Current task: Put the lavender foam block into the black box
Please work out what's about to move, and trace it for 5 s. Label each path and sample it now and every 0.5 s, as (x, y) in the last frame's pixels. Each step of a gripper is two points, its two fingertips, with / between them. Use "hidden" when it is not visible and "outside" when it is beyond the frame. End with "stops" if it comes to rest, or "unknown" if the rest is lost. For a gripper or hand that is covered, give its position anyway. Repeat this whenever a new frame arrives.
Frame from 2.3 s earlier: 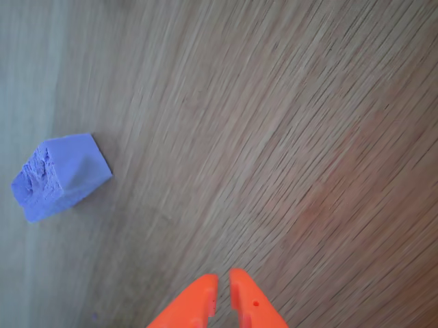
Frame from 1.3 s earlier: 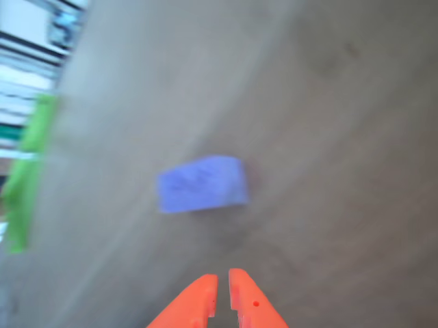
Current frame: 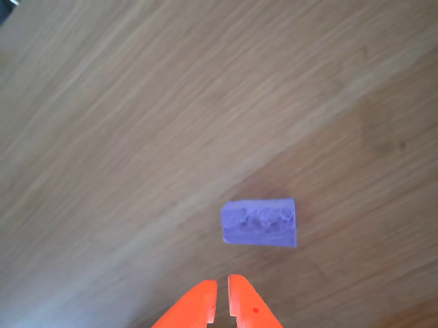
lavender foam block: (259, 223) (236, 172) (221, 132) (239, 139) (254, 140) (224, 145) (203, 156) (198, 177) (194, 194) (193, 201) (192, 208)
orange gripper: (214, 280)/(232, 275) (215, 277)/(233, 272) (216, 275)/(234, 269) (208, 274)/(234, 270) (172, 269)/(233, 269) (131, 271)/(233, 269) (101, 273)/(233, 270) (85, 276)/(233, 271) (71, 279)/(232, 272) (65, 282)/(232, 273) (58, 284)/(232, 275)

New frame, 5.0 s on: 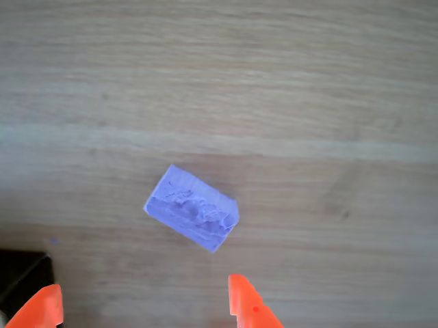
lavender foam block: (192, 208) (196, 208) (201, 208) (190, 206) (185, 211) (183, 220) (181, 230) (179, 241) (176, 251) (184, 247) (194, 239)
orange gripper: (58, 284)/(232, 275) (72, 281)/(233, 272) (85, 277)/(233, 270) (72, 279)/(233, 269) (69, 280)/(233, 270) (74, 281)/(234, 273) (75, 282)/(234, 274) (74, 282)/(234, 274) (73, 282)/(233, 275) (90, 278)/(233, 272) (110, 272)/(233, 269)

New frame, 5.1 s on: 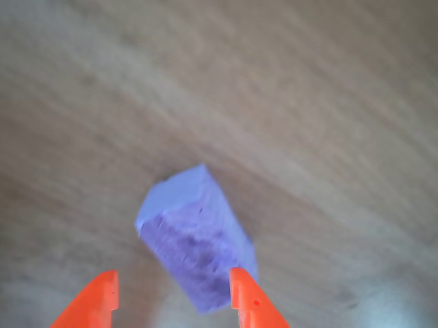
lavender foam block: (196, 237) (192, 245) (185, 269) (188, 283) (194, 294) (201, 304) (202, 306) (202, 306) (202, 306) (221, 286) (254, 253)
orange gripper: (114, 271)/(233, 268) (86, 275)/(233, 268) (73, 276)/(233, 267) (97, 275)/(234, 267) (129, 272)/(235, 268) (161, 270)/(236, 268) (168, 269)/(237, 267) (168, 269)/(237, 267) (168, 268)/(237, 266) (138, 272)/(236, 266) (88, 280)/(234, 267)

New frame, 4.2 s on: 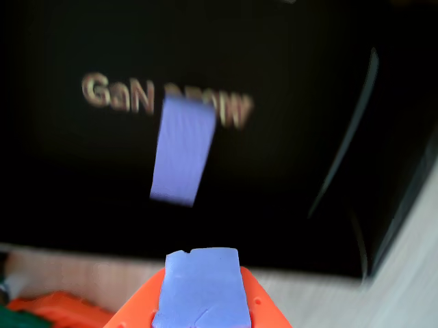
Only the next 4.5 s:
lavender foam block: (202, 305) (234, 273) (267, 240) (286, 220) hidden hidden hidden hidden hidden hidden
orange gripper: (168, 267)/(237, 266) (118, 275)/(235, 267) (68, 283)/(234, 268) (65, 285)/(233, 268) (133, 280)/(233, 267) (201, 274)/(233, 267) (214, 272)/(233, 266) stops

